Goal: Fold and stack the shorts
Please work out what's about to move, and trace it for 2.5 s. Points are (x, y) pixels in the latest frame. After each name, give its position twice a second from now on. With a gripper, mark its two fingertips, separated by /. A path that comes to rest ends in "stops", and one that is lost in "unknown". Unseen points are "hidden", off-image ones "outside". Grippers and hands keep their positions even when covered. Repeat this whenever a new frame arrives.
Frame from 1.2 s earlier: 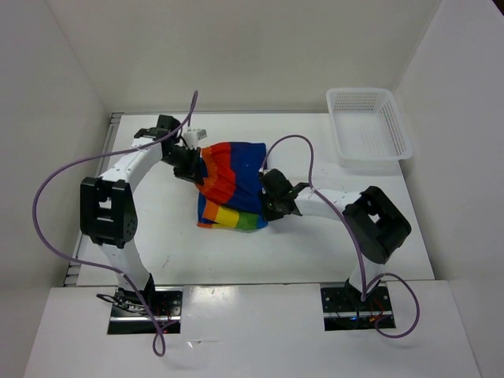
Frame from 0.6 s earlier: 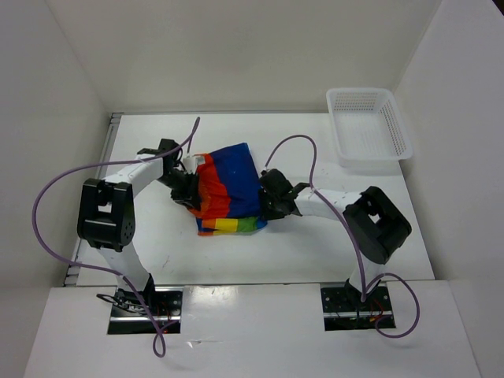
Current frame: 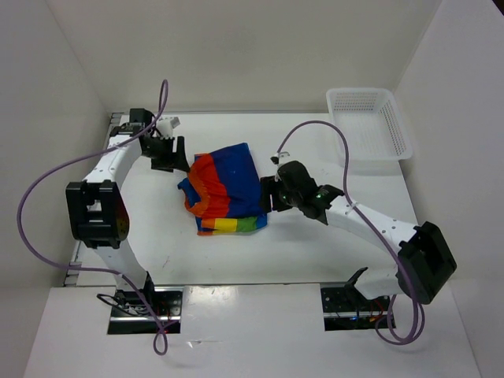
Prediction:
robot's left gripper: (175, 171)/(190, 171) (182, 185)/(195, 183) (200, 171)/(206, 170) (180, 158)/(199, 158) (101, 158)/(127, 153) (97, 159)/(123, 154)
robot's right gripper: (259, 204)/(275, 200) (260, 203)/(276, 200) (266, 198)/(283, 194) (282, 178)/(307, 177) (295, 176)/(321, 177) (295, 178)/(320, 179)

